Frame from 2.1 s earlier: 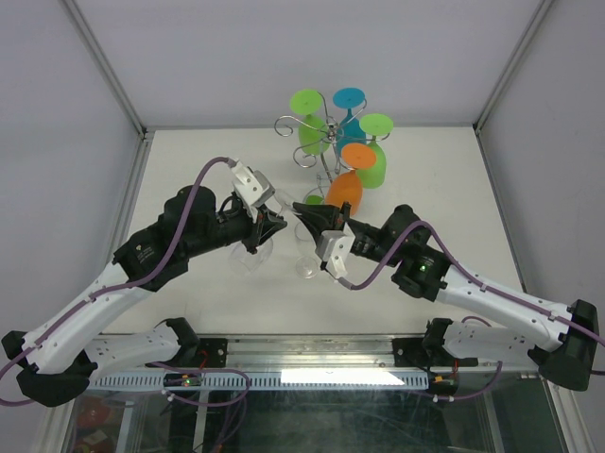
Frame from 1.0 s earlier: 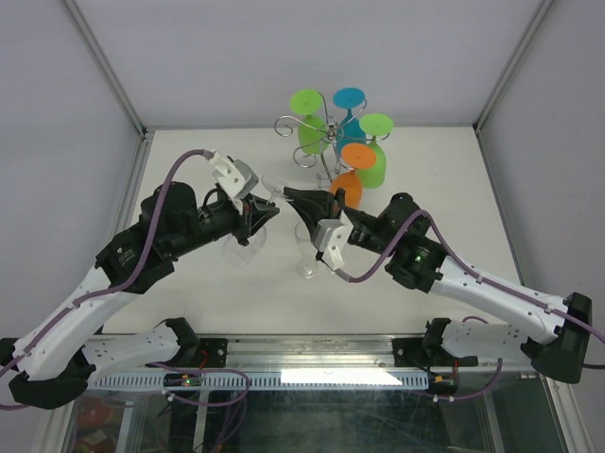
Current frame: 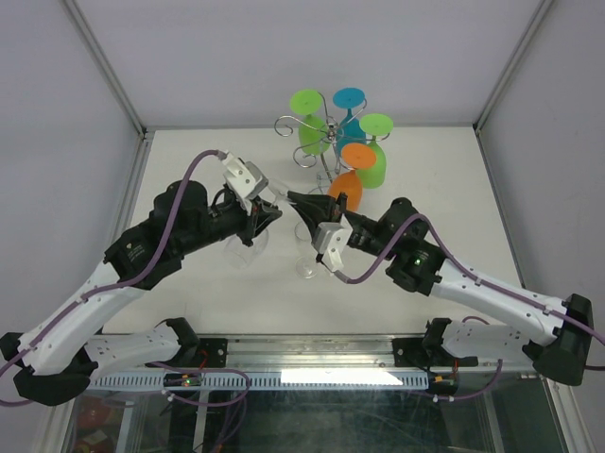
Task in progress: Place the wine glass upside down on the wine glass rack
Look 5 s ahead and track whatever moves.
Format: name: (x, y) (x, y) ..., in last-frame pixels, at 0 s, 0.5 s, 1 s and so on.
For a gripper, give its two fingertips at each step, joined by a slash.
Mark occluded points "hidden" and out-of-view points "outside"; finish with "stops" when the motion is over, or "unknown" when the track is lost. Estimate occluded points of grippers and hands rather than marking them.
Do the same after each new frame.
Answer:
clear round wine glass: (254, 233) (248, 226) (245, 224) (251, 229) (251, 229) (256, 232) (258, 234) (236, 213) (231, 199) (226, 184) (248, 173)
robot's left gripper: (281, 211)/(283, 213) (268, 192)/(270, 194) (268, 197)/(270, 199) (273, 200)/(275, 201) (273, 199)/(275, 201) (278, 201)/(279, 202) (280, 202)/(282, 204) (253, 182)/(255, 183) (240, 178)/(243, 178) (243, 161)/(245, 162) (264, 143)/(266, 144)
robot's right gripper: (285, 195)/(285, 195) (273, 175)/(273, 174) (277, 183)/(277, 183) (284, 188)/(284, 187) (284, 188)/(284, 187) (291, 192)/(291, 192) (293, 194)/(293, 194) (291, 206)/(313, 161) (291, 199)/(316, 155) (307, 207)/(336, 168) (320, 211)/(351, 174)

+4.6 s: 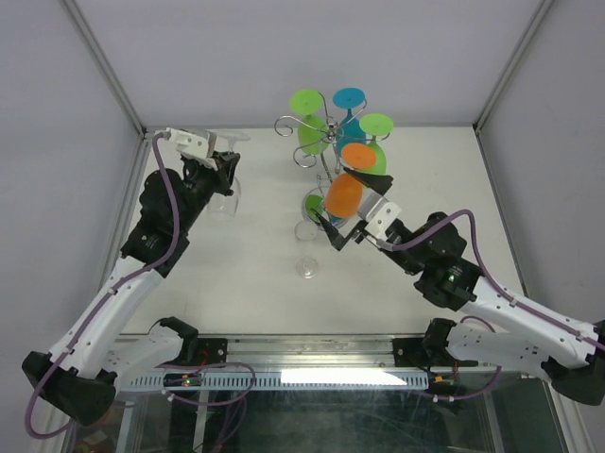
clear round wine glass: (225, 180) (256, 170) (275, 165) (280, 164) (282, 162) (284, 157) (287, 154) (286, 148) (282, 148) (280, 148) (279, 145)
robot's left gripper: (237, 153)/(239, 154) (273, 146)/(275, 148) (293, 151)/(294, 153) (298, 150)/(299, 151) (299, 148)/(300, 149) (303, 144)/(304, 145) (306, 140)/(307, 142) (306, 131)/(307, 133) (300, 127)/(301, 129) (294, 128)/(295, 129) (290, 126)/(292, 127)
robot's right gripper: (311, 207)/(342, 169) (320, 212)/(351, 175) (316, 216)/(345, 180) (311, 221)/(338, 186) (309, 224)/(334, 188) (308, 227)/(333, 191) stops

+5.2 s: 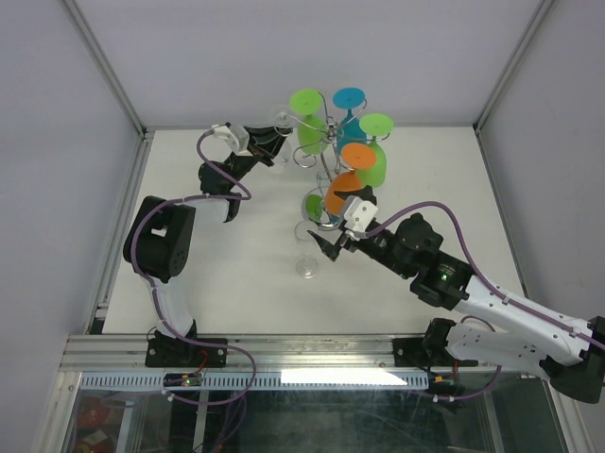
clear round wine glass: (278, 143) (279, 144) (281, 147) (286, 149) (282, 148) (282, 149) (284, 148) (286, 148) (289, 149) (289, 149) (284, 148)
robot's left gripper: (288, 124)/(289, 125) (290, 131)/(291, 132) (292, 135)/(294, 139) (283, 130)/(295, 146) (237, 139)/(267, 155) (203, 173)/(236, 167) (193, 215)/(227, 204) (178, 200)/(214, 188) (173, 196)/(209, 185) stops
robot's right gripper: (308, 230)/(332, 194) (308, 231)/(332, 194) (307, 233)/(330, 196) (307, 232)/(331, 196) (312, 221)/(341, 189) (307, 226)/(335, 195) (311, 225)/(338, 195) (324, 216)/(356, 205) (330, 227)/(362, 220) (326, 237)/(357, 226) (301, 250)/(332, 236)

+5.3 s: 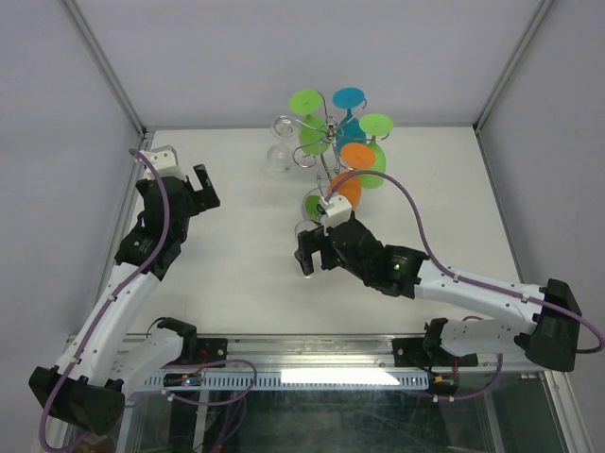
clear slender flute glass: (306, 248) (306, 248) (306, 248) (302, 243) (298, 237) (296, 229) (299, 221) (300, 205) (301, 196) (302, 189) (303, 183)
robot's left gripper: (173, 194)/(210, 184) (173, 194)/(210, 184) (181, 196)/(216, 187) (199, 195)/(233, 190) (226, 200)/(256, 197) (262, 225)/(289, 223) (273, 227)/(297, 225) (269, 224)/(290, 217) (271, 216)/(286, 206) (277, 210)/(286, 202) (283, 208)/(287, 204)
robot's right gripper: (296, 253)/(327, 239) (290, 249)/(320, 233) (292, 244)/(314, 232) (293, 243)/(311, 232) (289, 236)/(308, 225) (286, 223)/(304, 211) (283, 210)/(302, 198) (286, 196)/(306, 184) (286, 183)/(307, 171) (286, 174)/(307, 162) (286, 171)/(308, 159)

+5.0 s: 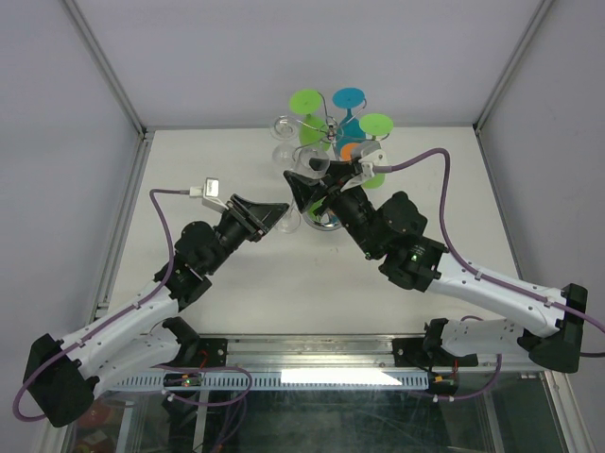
clear slender flute glass: (303, 183) (303, 184) (306, 186) (309, 191) (312, 196) (314, 200) stops
robot's left gripper: (283, 208)/(287, 204) (285, 205)/(286, 204) (282, 206)/(284, 205) (281, 205)/(283, 204) (274, 203)/(276, 202) (271, 202)/(273, 202) (269, 198)/(270, 198) (267, 197)/(268, 197) (267, 197)/(268, 197) (265, 194)/(266, 194) (264, 193)/(265, 193)
robot's right gripper: (286, 171)/(308, 159) (286, 169)/(308, 158) (289, 174)/(311, 163) (295, 180)/(316, 168) (299, 189)/(319, 176) (307, 202)/(326, 188) (312, 207)/(330, 193) (311, 208)/(329, 193) (310, 208)/(329, 194) (313, 210)/(331, 196) (315, 213)/(332, 198)

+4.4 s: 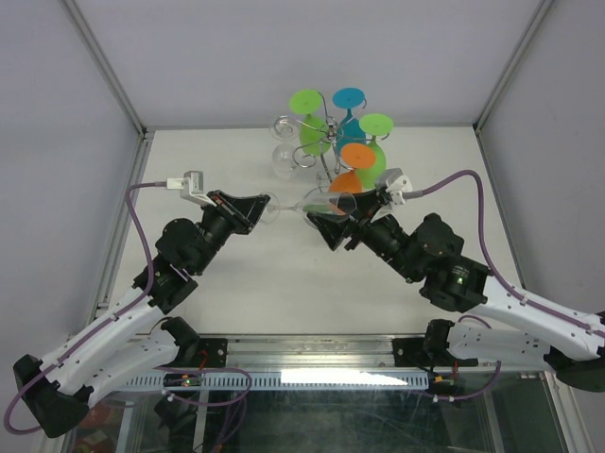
clear slender flute glass: (314, 205) (317, 204) (319, 203) (318, 201) (316, 199) (314, 197) (313, 198) (312, 201) (311, 201) (310, 199) (307, 194)
robot's left gripper: (266, 195)/(267, 195) (264, 193)/(265, 193) (271, 193)/(272, 193) (278, 199)/(278, 199) (267, 192)/(268, 191) (258, 182)/(259, 181) (268, 193)/(269, 192) (264, 195)/(265, 194) (266, 194)/(267, 194) (265, 193)/(266, 192) (263, 189)/(264, 189)
robot's right gripper: (311, 209)/(329, 194) (315, 213)/(332, 198) (316, 205)/(334, 190) (310, 194)/(330, 180) (309, 200)/(328, 186) (308, 201)/(327, 187) (310, 201)/(329, 187) (310, 205)/(328, 191) (310, 205)/(328, 192) (307, 203)/(326, 190) (284, 197)/(317, 169)

